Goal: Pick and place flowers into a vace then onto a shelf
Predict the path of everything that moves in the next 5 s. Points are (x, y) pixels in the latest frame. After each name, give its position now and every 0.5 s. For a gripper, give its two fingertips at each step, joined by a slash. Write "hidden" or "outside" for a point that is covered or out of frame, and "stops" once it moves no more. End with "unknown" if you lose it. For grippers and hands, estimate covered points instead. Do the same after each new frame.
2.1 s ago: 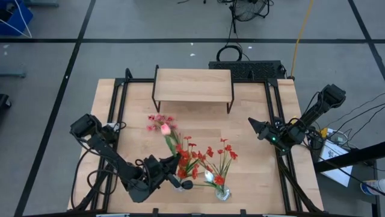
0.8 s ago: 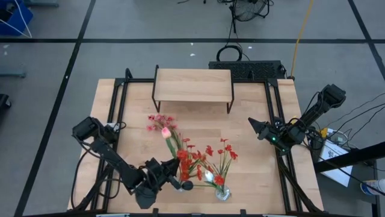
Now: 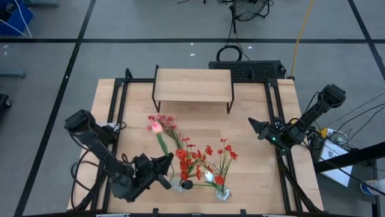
pink tulip: (164, 145) (161, 130) (164, 124) (162, 118) (161, 120) (154, 124) (153, 145) (162, 165) (162, 159) (167, 157) (174, 159)
robot's left gripper: (173, 153)/(174, 153) (170, 136)/(171, 136) (173, 130)/(174, 131) (171, 124)/(172, 125) (163, 123)/(164, 124) (149, 112)/(150, 113) (159, 158)/(158, 160) (168, 184)/(166, 186) (162, 173)/(160, 175) (171, 170)/(169, 171) (177, 174)/(176, 175)

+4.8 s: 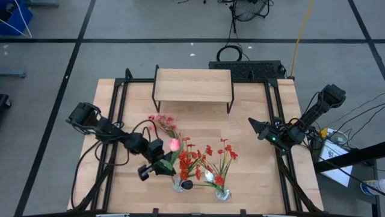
pink tulip: (171, 159) (178, 160) (181, 163) (183, 164) (185, 165) (178, 168) (174, 167) (171, 164) (172, 163) (170, 164) (169, 165)
robot's left gripper: (175, 174)/(174, 175) (181, 175)/(180, 176) (184, 176)/(182, 177) (185, 177)/(184, 178) (187, 177)/(185, 180) (182, 176)/(179, 181) (182, 173)/(179, 178) (181, 177)/(178, 181) (180, 183)/(180, 183) stops

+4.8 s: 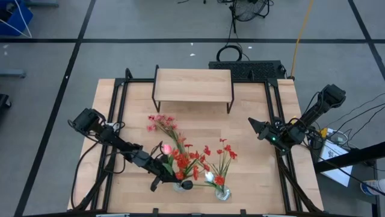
pink tulip: (170, 164) (167, 166) (162, 171) (159, 172) (157, 171) (150, 178) (150, 184) (159, 173) (171, 159) (185, 155) (183, 153)
red blossom sprig: (188, 162) (187, 161) (183, 161) (176, 159) (183, 159) (180, 158) (185, 159) (182, 159) (181, 159) (184, 160) (185, 159)
robot's left gripper: (181, 183)/(180, 183) (181, 183)/(178, 187) (178, 186)/(174, 192) (179, 183)/(176, 190) (179, 177)/(178, 183) (172, 179)/(171, 185) (168, 177)/(168, 182) (160, 158)/(161, 160) (175, 148)/(175, 148) (171, 152)/(172, 152) (173, 148)/(179, 146)

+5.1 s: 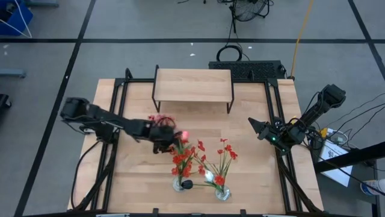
pink blossom sprig: (166, 128) (166, 128) (167, 127) (167, 125) (157, 115) (148, 105) (138, 95) (139, 117) (140, 139) (143, 145) (149, 149)
robot's left gripper: (176, 150)/(183, 148) (174, 155)/(182, 154) (177, 159)/(184, 157) (178, 155)/(178, 155) (168, 135)/(168, 135) (157, 120)/(157, 120) (153, 128)/(153, 128) (154, 147)/(154, 147) (167, 168)/(167, 168) (168, 171)/(169, 171) (173, 177)/(174, 177)

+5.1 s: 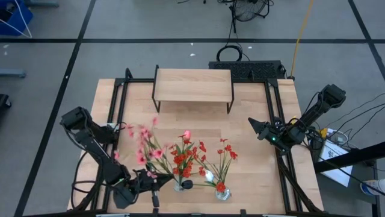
pink tulip: (184, 153) (183, 152) (190, 157) (195, 161) (194, 159) (192, 158) (190, 157) (187, 156) (183, 153) (185, 155) (194, 160)
pink blossom sprig: (150, 150) (158, 151) (165, 154) (171, 157) (172, 156) (170, 156) (168, 157) (165, 158) (160, 157) (168, 157) (179, 155)
red blossom sprig: (186, 159) (184, 157) (188, 159) (190, 161) (189, 160) (188, 159) (186, 158) (185, 158) (182, 156) (187, 160) (191, 165)
robot's left gripper: (174, 176)/(174, 176) (177, 176)/(177, 176) (180, 182)/(180, 183) (182, 184)/(182, 185) (183, 184)/(184, 189) (179, 182)/(181, 193) (181, 183)/(183, 192) (183, 183)/(185, 190) (181, 182)/(183, 190) (183, 183)/(185, 191) (182, 180)/(185, 188)

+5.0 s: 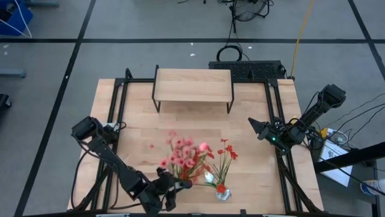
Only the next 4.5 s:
robot's left gripper: (182, 180)/(185, 188) (178, 180)/(181, 187) (168, 179)/(171, 184) (147, 151)/(147, 151) (126, 129)/(126, 129) (123, 120)/(123, 120) (129, 118)/(129, 119) (129, 114)/(129, 115) stops

